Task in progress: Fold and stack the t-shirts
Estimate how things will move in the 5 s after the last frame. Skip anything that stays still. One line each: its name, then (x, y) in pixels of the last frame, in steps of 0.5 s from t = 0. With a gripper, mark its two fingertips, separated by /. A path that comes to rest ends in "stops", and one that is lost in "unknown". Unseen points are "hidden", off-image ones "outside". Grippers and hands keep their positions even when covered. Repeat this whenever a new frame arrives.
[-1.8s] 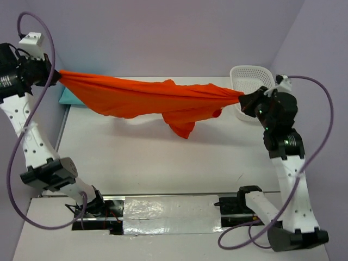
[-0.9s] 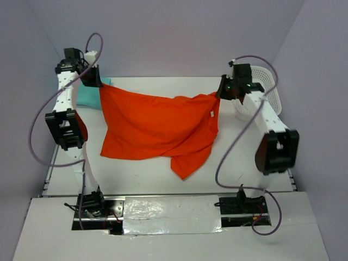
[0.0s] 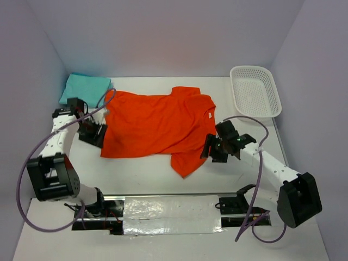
orange t-shirt: (162, 127) (162, 127) (162, 127) (163, 110) (165, 87) (169, 86) (167, 124) (166, 136) (165, 137) (165, 137) (166, 129)
robot's left gripper: (94, 144)/(103, 148) (95, 156)/(106, 159) (99, 152)/(108, 154) (106, 154)/(106, 154) (101, 85)/(101, 85) (97, 69)/(97, 69) (101, 149)/(101, 149) (98, 158)/(98, 158) (88, 149)/(98, 155) (96, 159)/(105, 165) (106, 158)/(106, 158)
robot's right gripper: (200, 157)/(212, 160) (192, 168)/(203, 175) (184, 170)/(190, 175) (195, 167)/(195, 167) (215, 92)/(215, 92) (227, 95)/(227, 95) (214, 163)/(214, 163) (206, 169)/(217, 174) (204, 170)/(215, 175) (202, 168)/(208, 170) (205, 169)/(205, 169)

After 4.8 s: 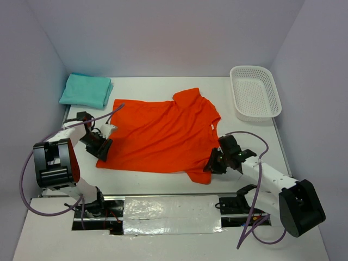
orange t-shirt: (165, 137) (166, 119) (169, 60) (173, 98) (170, 125) (166, 133) (166, 127) stops
robot's left gripper: (101, 157)/(106, 160) (105, 96)/(105, 96) (83, 21)/(83, 21) (101, 101)/(101, 101) (97, 162)/(97, 162) (100, 137)/(100, 137) (103, 128)/(103, 128) (106, 122)/(106, 122) (98, 120)/(108, 122) (105, 142)/(112, 143) (110, 140)/(114, 141)
robot's right gripper: (204, 170)/(207, 171) (207, 110)/(207, 110) (236, 28)/(236, 28) (217, 127)/(217, 127) (212, 171)/(212, 171) (207, 140)/(207, 140) (211, 132)/(211, 132) stops

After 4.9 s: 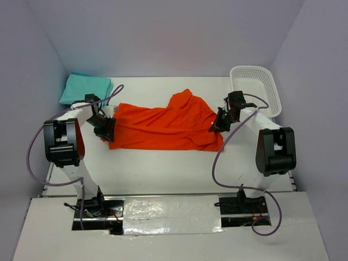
orange t-shirt: (166, 126) (166, 126) (167, 107) (170, 87) (169, 130) (165, 135) (160, 87) (165, 109) (163, 127) (163, 124) (165, 103)
robot's left gripper: (109, 140)/(114, 141) (112, 142)/(112, 142) (107, 97)/(107, 97) (94, 55)/(94, 55) (102, 145)/(102, 145) (97, 146)/(97, 146) (89, 61)/(89, 61) (106, 134)/(106, 134) (107, 151)/(107, 151) (105, 150)/(105, 150) (98, 82)/(98, 82)
robot's right gripper: (210, 131)/(210, 131) (210, 131)/(210, 131) (215, 95)/(215, 95) (228, 75)/(228, 75) (215, 162)/(215, 162) (214, 157)/(214, 157) (216, 67)/(216, 67) (206, 146)/(210, 149) (207, 155)/(218, 159) (203, 168)/(207, 170) (206, 92)/(206, 92)

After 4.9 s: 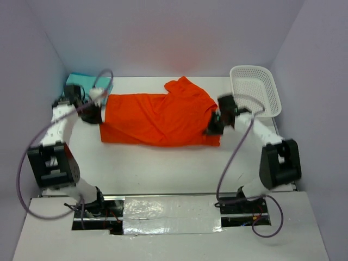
orange t-shirt: (163, 116) (168, 67) (169, 112) (162, 137) (161, 135) stops
robot's left gripper: (102, 121)/(102, 121) (89, 49)/(89, 49) (103, 126)/(103, 126) (102, 155)/(102, 155) (98, 142)/(98, 142) (96, 142)/(96, 142) (86, 135)/(98, 137) (94, 154)/(104, 156) (99, 155)/(99, 155) (97, 155)/(99, 156) (91, 101)/(94, 102)
robot's right gripper: (204, 134)/(204, 134) (221, 55)/(221, 55) (211, 147)/(211, 147) (206, 167)/(206, 167) (202, 142)/(202, 142) (204, 138)/(206, 139) (214, 126)/(217, 127) (210, 154)/(219, 156) (218, 155)/(218, 155) (219, 156)/(225, 159) (229, 126)/(232, 127)

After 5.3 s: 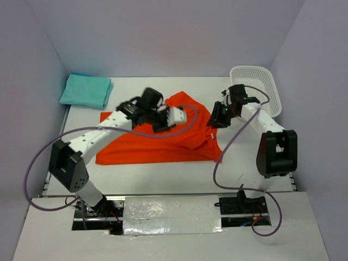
robot's left gripper: (170, 125)/(170, 129) (190, 151)/(188, 156) (192, 148)/(190, 152) (191, 146)/(189, 149) (191, 142)/(189, 148) (190, 138)/(190, 138) (192, 143)/(190, 148) (190, 142)/(190, 142) (181, 135)/(181, 135) (179, 134)/(179, 135) (177, 133)/(178, 134)
robot's right gripper: (207, 125)/(212, 127) (204, 132)/(210, 134) (203, 136)/(209, 138) (202, 139)/(202, 139) (200, 131)/(200, 131) (198, 130)/(200, 132) (199, 128)/(202, 131) (200, 128)/(203, 131) (202, 131)/(205, 134) (203, 132)/(203, 132) (196, 146)/(196, 146)

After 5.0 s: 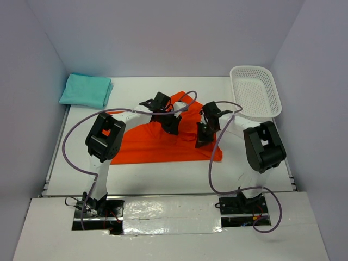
robot's left gripper: (177, 133)/(178, 134) (176, 133)/(178, 136) (169, 121)/(172, 125) (182, 126)/(186, 136) (181, 132)/(183, 136) (182, 135)/(182, 135) (176, 131)/(180, 138) (123, 97)/(132, 100) (98, 120)/(109, 119) (102, 115)/(108, 115) (110, 119)/(110, 119)
robot's right gripper: (196, 147)/(196, 147) (193, 136)/(193, 136) (189, 125)/(189, 125) (197, 117)/(203, 119) (194, 124)/(200, 124) (197, 127)/(197, 127) (198, 120)/(202, 121) (187, 85)/(194, 87) (177, 92)/(185, 96) (179, 99)/(179, 99) (190, 103)/(190, 103)

